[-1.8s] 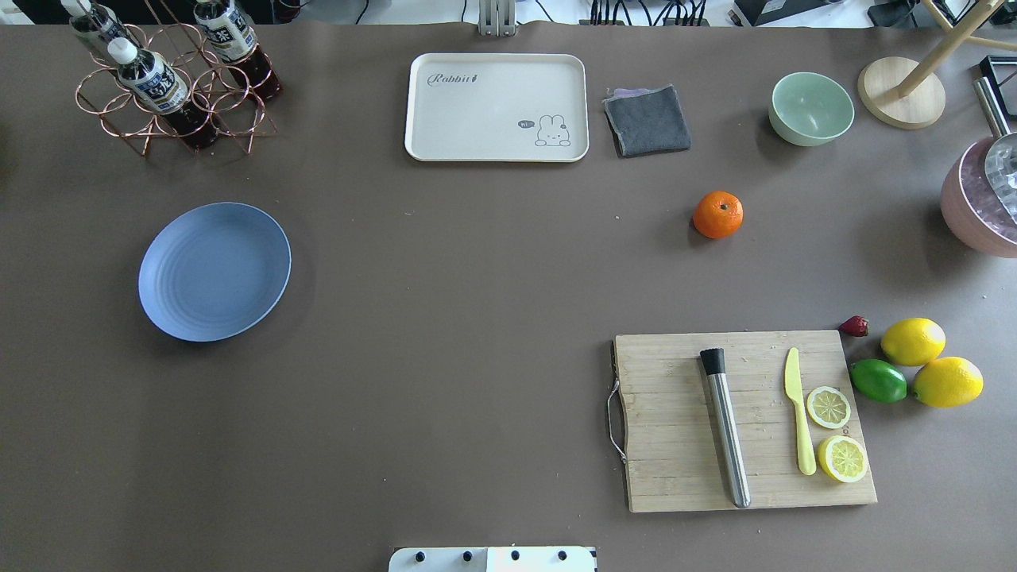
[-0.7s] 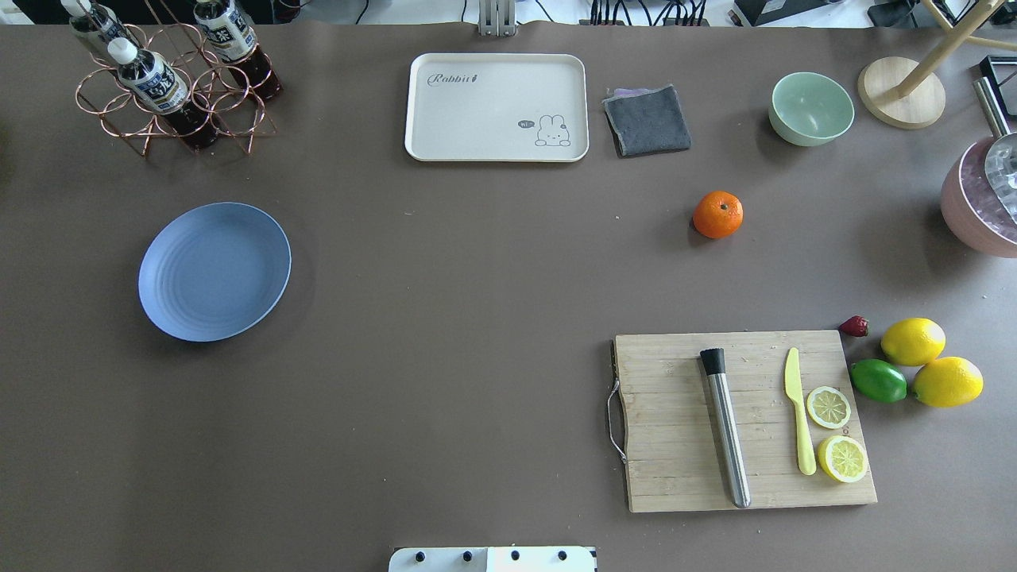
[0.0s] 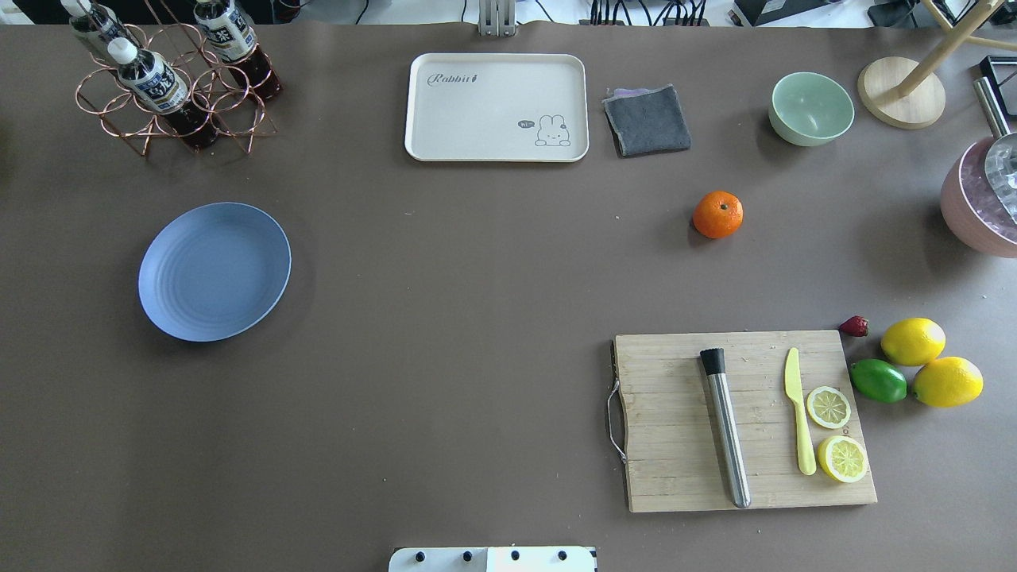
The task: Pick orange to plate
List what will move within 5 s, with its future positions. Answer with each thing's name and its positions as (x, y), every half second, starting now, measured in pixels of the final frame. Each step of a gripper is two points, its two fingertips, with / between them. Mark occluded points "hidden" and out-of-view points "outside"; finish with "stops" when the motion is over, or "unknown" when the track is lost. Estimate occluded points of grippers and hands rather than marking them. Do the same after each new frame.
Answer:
robot's left gripper: outside outside outside outside outside outside outside (56, 290)/(106, 283) (104, 295)/(143, 289) (122, 296)/(146, 291) (147, 287)/(149, 287)

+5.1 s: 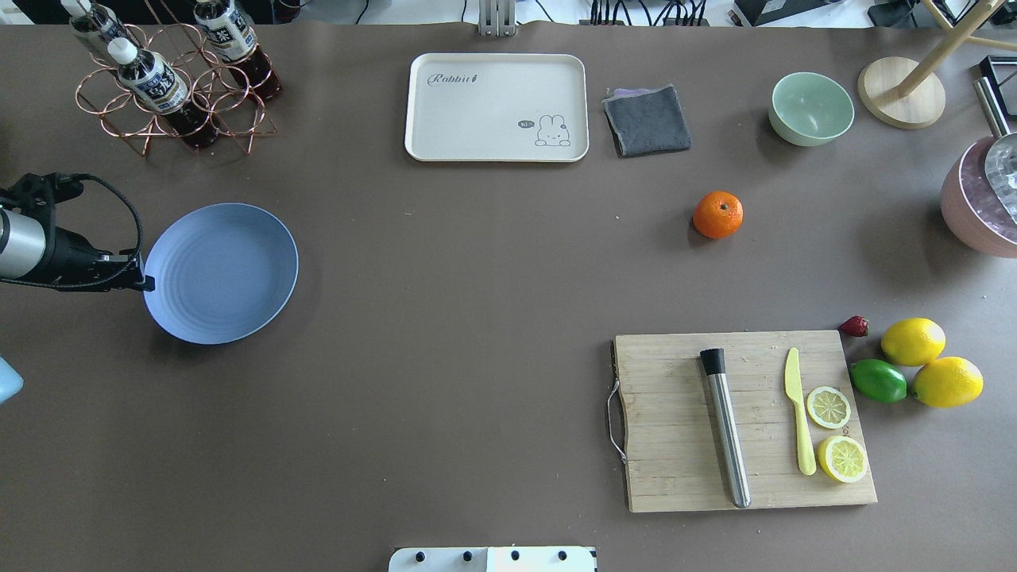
blue plate: (221, 273) (341, 240) (444, 279) (476, 312) (482, 330) (488, 334) stops
orange: (718, 214) (718, 214) (718, 214) (718, 214) (718, 214) (718, 214) (716, 214) (686, 225) (639, 242) (589, 262) (521, 311)
robot's left gripper: (156, 282)/(157, 281) (262, 265)/(264, 264) (378, 303)/(379, 302) (405, 346)/(407, 345) (406, 354)/(408, 353) (409, 355)/(413, 353) (393, 365)/(434, 347) (391, 366)/(437, 346) (378, 350)/(426, 330) (293, 294)/(343, 276) (218, 279)/(270, 267)
robot's right gripper: outside (893, 210)/(949, 205) (774, 222)/(834, 217) (731, 238)/(788, 234) (708, 239)/(763, 234) (696, 228)/(748, 222) (693, 215)/(742, 208) (691, 208)/(732, 203) (662, 184)/(709, 187) (564, 252)/(613, 261) (490, 309)/(538, 315)

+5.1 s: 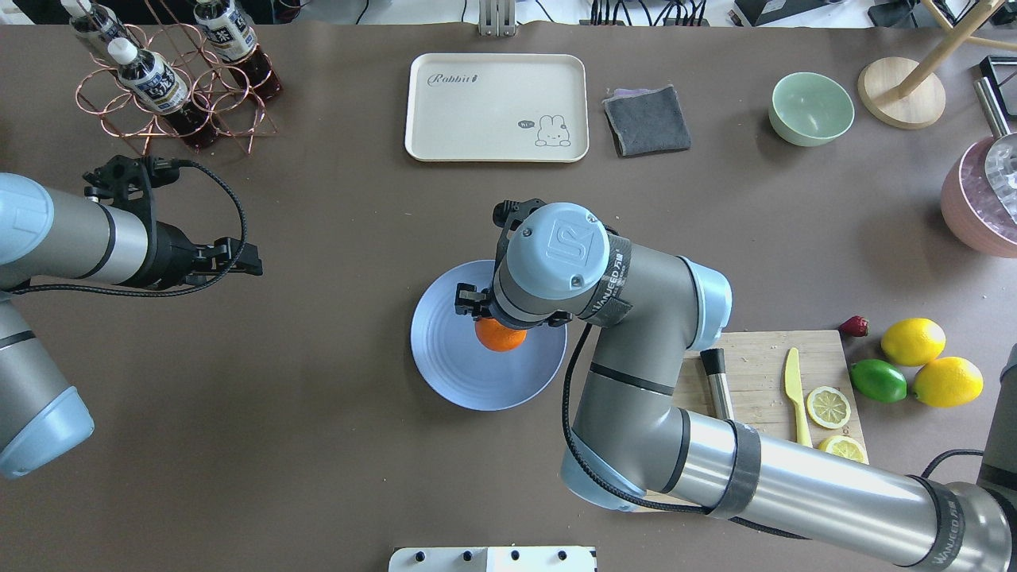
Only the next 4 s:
robot's left gripper: (202, 279)/(254, 269) (175, 279)/(227, 269) (174, 274)/(226, 263) (110, 232)/(163, 221) outside outside outside outside outside
robot's right gripper: (479, 315)/(526, 321) (471, 332)/(516, 336) (471, 331)/(521, 336) (502, 297)/(564, 304) (741, 222)/(803, 216) outside outside outside outside

